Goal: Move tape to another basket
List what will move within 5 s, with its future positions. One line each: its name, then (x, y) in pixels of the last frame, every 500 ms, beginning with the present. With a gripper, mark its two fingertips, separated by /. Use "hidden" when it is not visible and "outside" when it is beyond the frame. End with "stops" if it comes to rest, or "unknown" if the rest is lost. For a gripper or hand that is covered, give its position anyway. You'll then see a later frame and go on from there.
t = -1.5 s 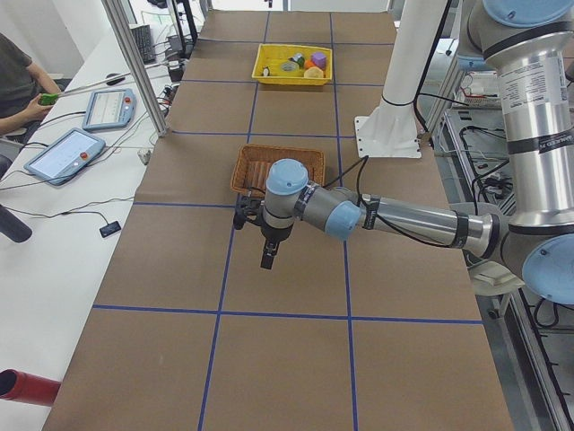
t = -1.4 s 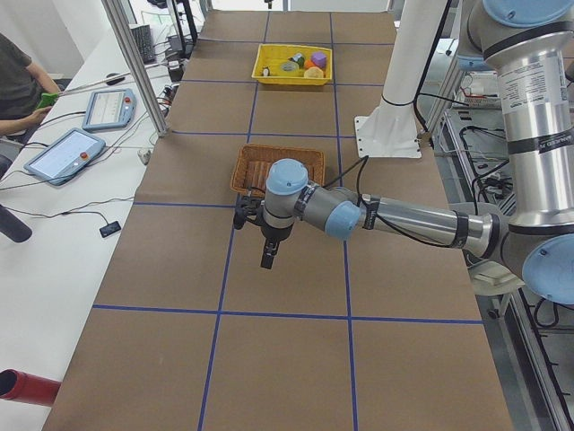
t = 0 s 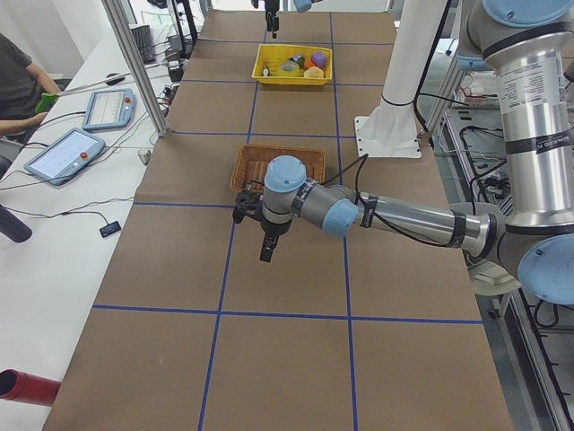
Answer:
yellow tape roll: (289, 68) (289, 68) (289, 68) (289, 68) (289, 68) (281, 59) (274, 48) (282, 39) (289, 29) (293, 21) (288, 15)
robot's left gripper: (266, 258)/(275, 232) (265, 258)/(274, 232) (265, 258)/(274, 231) (265, 256)/(274, 230) (265, 257)/(274, 230) (264, 254)/(273, 228) (256, 230)/(264, 204) (252, 184)/(258, 158) (261, 148)/(265, 122) (261, 133)/(266, 107) (267, 119)/(269, 93)
robot's right gripper: (274, 43)/(269, 37) (282, 62)/(274, 54) (286, 69)/(279, 62) (287, 72)/(281, 67) (286, 71)/(284, 69) (280, 57)/(278, 56) (272, 49)/(271, 50) (279, 45)/(278, 47) (290, 36)/(289, 39) (294, 32)/(293, 35) (298, 25)/(297, 29)

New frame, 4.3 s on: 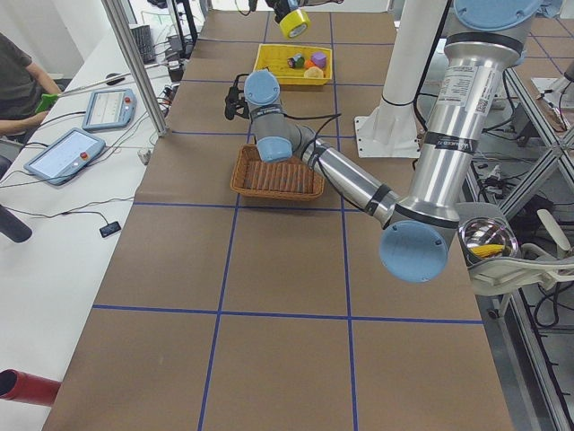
yellow tape roll: (294, 23) (290, 17) (285, 12) (281, 6) (268, 5) (262, 9) (257, 13) (254, 15) (256, 15) stops
robot's left gripper: (261, 137)/(267, 111) (263, 123)/(267, 97) (269, 115)/(270, 89) (273, 97)/(271, 70) (276, 69)/(271, 42) (276, 49)/(269, 23) (274, 36)/(265, 10) (275, 28)/(267, 2) (272, 22)/outside (267, 19)/outside (266, 15)/outside
robot's right gripper: (293, 32)/(292, 35) (296, 29)/(295, 32) (296, 23)/(295, 28) (282, 17)/(282, 22) (266, 15)/(266, 20) (260, 19)/(261, 25) (258, 26)/(259, 32) (259, 29)/(260, 35) (263, 32)/(264, 37) (268, 29)/(269, 34) (270, 30)/(271, 36)

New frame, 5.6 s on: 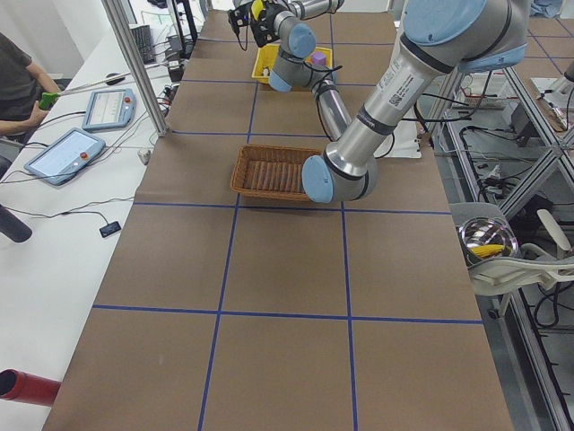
yellow tape roll: (261, 13) (262, 13) (266, 18) (269, 32) (265, 70) (265, 100) (271, 117) (281, 130) (285, 143) (280, 154) (274, 165)
robot's left gripper: (265, 11)/outside (264, 6)/outside (265, 7)/(264, 0) (268, 25)/(267, 19) (262, 62)/(261, 56) (263, 91)/(262, 85) (268, 111)/(267, 105) (282, 127)/(281, 122) (285, 140)/(284, 136) (280, 157)/(279, 153) (274, 163)/(273, 160)
robot's right gripper: (270, 30)/(271, 35) (267, 29)/(269, 36) (262, 18)/(267, 40) (257, 7)/(261, 30) (257, 1)/(257, 21) outside/(253, 13) outside/(253, 10) (256, 2)/(253, 10) (256, 6)/(252, 10) stops

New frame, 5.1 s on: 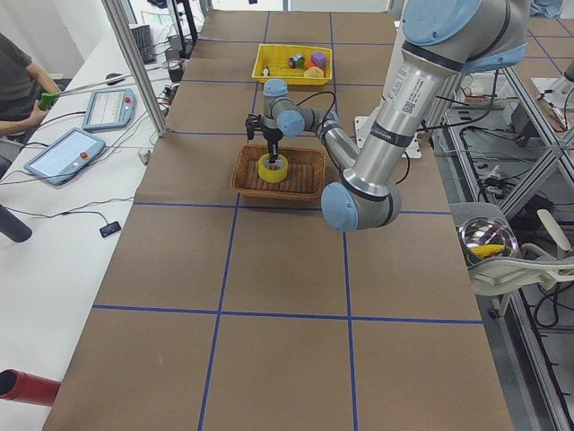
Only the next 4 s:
robot's left gripper: (272, 164)/(272, 160) (274, 168)/(272, 159) (265, 160)/(263, 143) (235, 191)/(241, 172) (215, 236)/(228, 215) (214, 255)/(226, 229) (219, 262)/(230, 236) stops
robot's right gripper: (256, 8)/(252, 9) (255, 10)/(252, 9) (253, 11)/(251, 8) (252, 11)/(251, 6) (254, 15)/(253, 9) (259, 20)/(258, 13) (264, 18)/(263, 12) stops

